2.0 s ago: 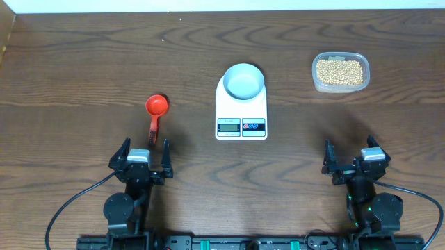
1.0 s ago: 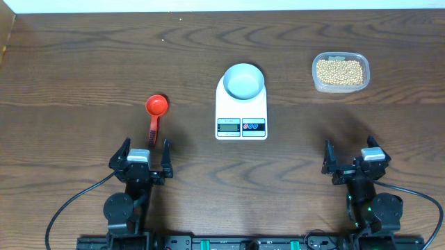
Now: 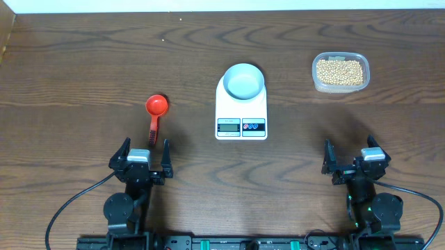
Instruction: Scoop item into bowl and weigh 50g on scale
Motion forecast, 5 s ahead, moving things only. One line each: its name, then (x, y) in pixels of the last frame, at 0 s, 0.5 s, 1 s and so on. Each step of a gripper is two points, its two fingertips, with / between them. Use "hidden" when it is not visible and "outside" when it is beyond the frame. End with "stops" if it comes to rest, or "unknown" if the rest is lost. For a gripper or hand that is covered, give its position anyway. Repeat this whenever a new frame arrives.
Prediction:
robot's left gripper: (131, 139)/(166, 142) (131, 139)/(166, 142) (131, 139)/(166, 142) (131, 139)/(166, 142) (131, 139)/(166, 142) (131, 139)/(166, 142) (133, 139)/(167, 143) (133, 120)/(169, 127) (140, 114)/(173, 119) (138, 92)/(168, 90) (137, 100)/(152, 98)

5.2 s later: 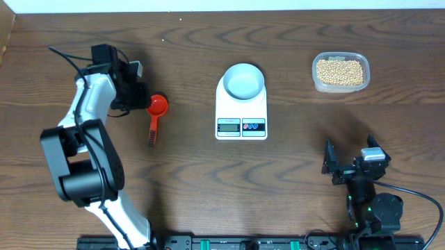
red measuring scoop: (156, 115) (157, 113) (154, 93) (156, 62) (182, 61) (184, 59) (189, 59) (203, 62) (216, 66) (218, 67) (217, 69)
robot's left gripper: (140, 102)/(150, 101) (149, 106)/(150, 106) (148, 89)/(149, 88) (144, 59)/(144, 58) (173, 63)/(173, 61) (177, 63)/(177, 62) (175, 63)/(176, 62) (193, 67)/(193, 66) (208, 73)/(208, 71) (208, 73)/(208, 71) (208, 77)/(208, 76)
robot's right gripper: (328, 141)/(366, 137) (328, 141)/(366, 137) (328, 141)/(366, 137) (326, 141)/(364, 136) (317, 142)/(348, 132) (308, 115)/(336, 100) (270, 73)/(285, 64) (243, 72)/(253, 67) (232, 77)/(238, 76) stops

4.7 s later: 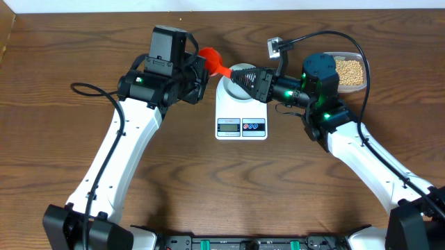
red measuring scoop: (218, 67) (217, 71) (218, 71) (218, 71) (218, 71) (219, 72) (220, 72) (225, 73) (240, 67) (277, 58) (318, 48)
robot's left gripper: (208, 74)/(208, 73) (208, 77)/(208, 76) (209, 78)/(209, 76) (209, 78)/(210, 76) (210, 78)/(210, 77) (210, 79)/(210, 77) (210, 81)/(211, 76) (209, 87)/(217, 63) (207, 67)/(223, 50) (200, 65)/(223, 58) (199, 66)/(223, 62)
robot's right gripper: (232, 75)/(235, 74) (233, 75)/(235, 75) (233, 76)/(235, 76) (233, 76)/(235, 76) (229, 79)/(231, 79) (230, 78)/(231, 78) (230, 78)/(230, 78) (232, 79)/(232, 79) (250, 74)/(250, 74) (287, 67)/(287, 67) (330, 54)/(330, 54)

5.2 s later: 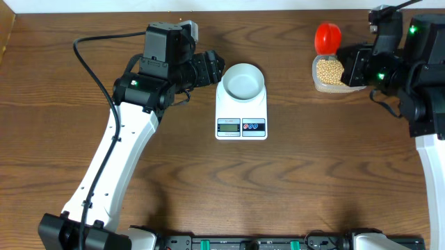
red measuring scoop: (334, 44) (336, 54) (337, 64) (340, 65) (345, 59) (354, 58) (359, 59) (359, 62) stops
robot's left gripper: (199, 66)/(223, 62) (198, 71)/(223, 67) (197, 70)/(224, 67) (203, 73)/(220, 71) (236, 101)/(237, 101) (250, 124)/(251, 124) (252, 132)/(253, 132) (245, 125)/(246, 125) stops
robot's right gripper: (338, 53)/(338, 53) (337, 73)/(337, 73) (340, 75)/(340, 75) (331, 72)/(331, 72) (346, 63)/(346, 63) (364, 62)/(364, 62) (363, 63)/(363, 63) (363, 66)/(363, 66) stops

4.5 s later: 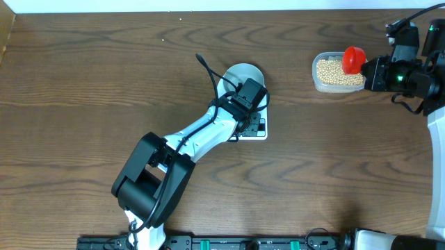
robot's left gripper: (245, 124)/(246, 124) (245, 125)/(246, 125) (247, 125)/(248, 125) (245, 125)/(246, 126) (242, 129)/(243, 129) (240, 105)/(241, 105) (231, 120)/(232, 121) (224, 132)/(225, 133) (222, 123)/(226, 126) (211, 116)/(230, 130) (208, 114)/(233, 132)

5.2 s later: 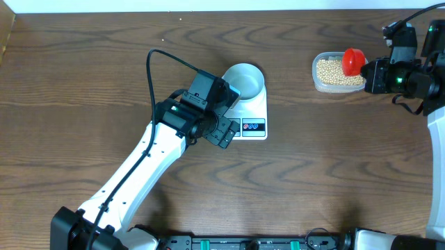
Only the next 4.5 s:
red measuring scoop: (358, 65) (358, 65) (358, 65) (358, 65) (357, 66) (357, 66) (360, 57) (356, 58) (352, 64) (347, 69)
robot's left gripper: (208, 114)/(233, 132) (207, 111)/(232, 130) (195, 120)/(223, 139) (197, 128)/(223, 145) (194, 125)/(220, 142) stops
robot's right gripper: (363, 69)/(363, 69) (363, 69)/(363, 69) (363, 69)/(363, 69) (363, 70)/(363, 70) (363, 70)/(363, 70) (363, 70)/(363, 70) (365, 62)/(365, 62) (364, 59)/(364, 59) (362, 67)/(362, 67) (344, 71)/(344, 71)

